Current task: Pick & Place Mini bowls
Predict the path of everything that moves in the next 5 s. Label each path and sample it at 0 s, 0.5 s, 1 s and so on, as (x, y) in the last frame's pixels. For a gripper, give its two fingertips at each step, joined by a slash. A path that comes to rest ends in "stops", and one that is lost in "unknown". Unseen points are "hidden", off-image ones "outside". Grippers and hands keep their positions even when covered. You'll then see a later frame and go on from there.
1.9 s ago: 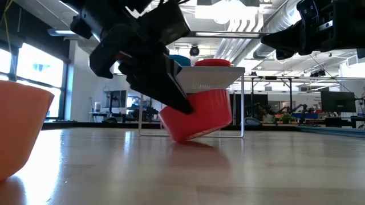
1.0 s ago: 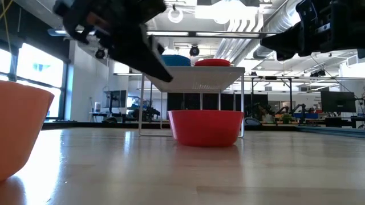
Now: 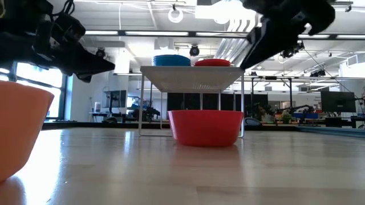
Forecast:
red mini bowl: (206, 128) (206, 128) (220, 79) (219, 39) (213, 43) (212, 57) (212, 62) stops
robot's right gripper: (245, 66)/(243, 68) (251, 118)/(239, 115) (251, 112)/(251, 112) (215, 1)/(215, 1) (211, 42)/(211, 42) (212, 55)/(212, 55) (210, 54)/(210, 54) (206, 53)/(206, 53) (195, 28)/(195, 28) (262, 14)/(262, 14) outside

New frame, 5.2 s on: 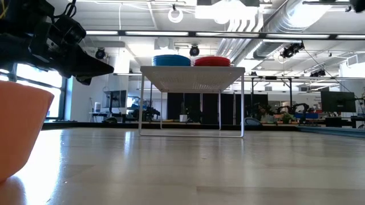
blue mini bowl: hidden hidden hidden hidden (180, 88) (151, 113) (152, 126) (152, 126) (152, 126) (151, 126) (136, 110)
robot's left gripper: (112, 69)/(112, 69) (112, 69)/(112, 69) (111, 69)/(111, 69) (111, 68)/(111, 68) (111, 69)/(111, 69) (111, 69)/(111, 69) (108, 68)/(108, 68) (118, 55)/(118, 55) (129, 79)/(121, 77) (123, 113)/(107, 116) (109, 127)/(108, 127)
robot's right gripper: outside outside outside (344, 83)/(344, 83) (193, 98)/(194, 98) (180, 110)/(180, 110) (184, 84)/(186, 86) (221, 51)/(221, 51) (243, 48)/(243, 48) (244, 51)/(244, 51) (244, 51)/(244, 51)

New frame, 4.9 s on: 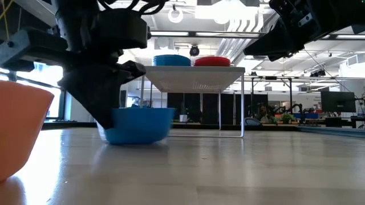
blue mini bowl: (136, 125) (136, 47) (157, 28) (167, 47) (169, 58) (169, 60) stops
orange mini bowl: (15, 128) (15, 128) (15, 128) (15, 128) (15, 128) (15, 128) (15, 128) (15, 128) (15, 128) (16, 127) (56, 74)
robot's left gripper: (113, 129)/(108, 130) (118, 41)/(118, 41) (161, 12)/(161, 12) (172, 47)/(172, 47) (173, 55)/(173, 54) (171, 48)/(171, 48) (181, 26)/(181, 26) (127, 33)/(127, 33) (58, 60)/(45, 50) (14, 128)/outside (68, 81)/(68, 80)
robot's right gripper: (244, 51)/(244, 51) (246, 55)/(245, 55) (245, 54)/(245, 54) (246, 56)/(246, 56) (246, 56)/(246, 56) (247, 57)/(247, 57) (243, 56)/(243, 56) (248, 37)/(248, 37) stops

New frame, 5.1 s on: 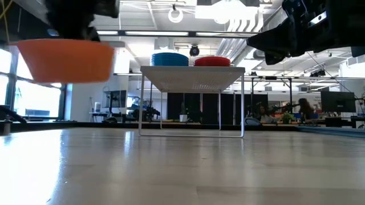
orange mini bowl: (66, 60) (111, 70) (121, 95) (119, 112) (115, 119) (112, 122) (112, 122) (112, 122) (116, 113) (133, 69) (152, 46)
robot's left gripper: (83, 70)/(83, 70) (105, 65)/(105, 65) (114, 89)/(114, 89) (109, 107)/(109, 107) (104, 110)/(106, 110) (108, 97)/(108, 97) (116, 95)/(117, 95) (112, 114)/(111, 116) (111, 120)/(111, 120) (121, 78)/(121, 78) (157, 35)/(157, 35)
robot's right gripper: (248, 40)/(248, 40) (248, 41)/(248, 41) (248, 42)/(248, 42) (249, 46)/(249, 46) (249, 46)/(249, 46) (249, 46)/(249, 46) (249, 51)/(249, 51) (249, 52)/(249, 52) (250, 56)/(250, 56) (251, 59)/(251, 59) (250, 59)/(250, 59)

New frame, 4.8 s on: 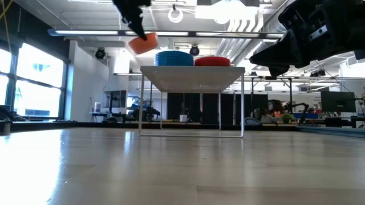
orange mini bowl: (143, 43) (166, 50) (180, 54) hidden hidden hidden hidden hidden hidden hidden hidden
robot's left gripper: (144, 42)/(144, 42) (173, 42)/(173, 42) (176, 59)/(176, 59) (176, 62)/(175, 63) (176, 59)/(176, 60) (175, 53)/(175, 53) (176, 58)/(176, 58) (178, 61)/(178, 61) (181, 62)/(181, 62) (186, 41)/(186, 41) (191, 40)/(191, 40)
robot's right gripper: (250, 59)/(250, 59) (251, 59)/(251, 59) (251, 59)/(251, 59) (251, 59)/(251, 59) (251, 59)/(251, 59) (251, 59)/(251, 59) (252, 58)/(252, 58) (252, 58)/(252, 58) (252, 55)/(252, 55) (253, 55)/(253, 55) (257, 50)/(257, 50)

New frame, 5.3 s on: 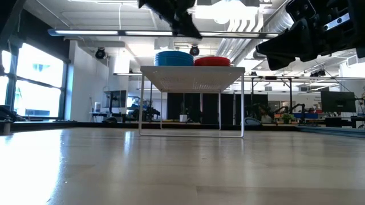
robot's left gripper: (202, 37)/(202, 37) (173, 39)/(173, 39) (140, 49)/(140, 49) (121, 51)/(121, 51) (106, 56)/(106, 56) (100, 61)/(100, 61) (101, 61)/(101, 61) (101, 66)/(101, 66) stops
robot's right gripper: (258, 48)/(258, 48) (258, 33)/(258, 33) (264, 37)/(264, 37) (275, 39)/(275, 39) (275, 61)/(275, 61) (280, 61)/(280, 61) (277, 65)/(277, 65) (277, 69)/(277, 69) stops

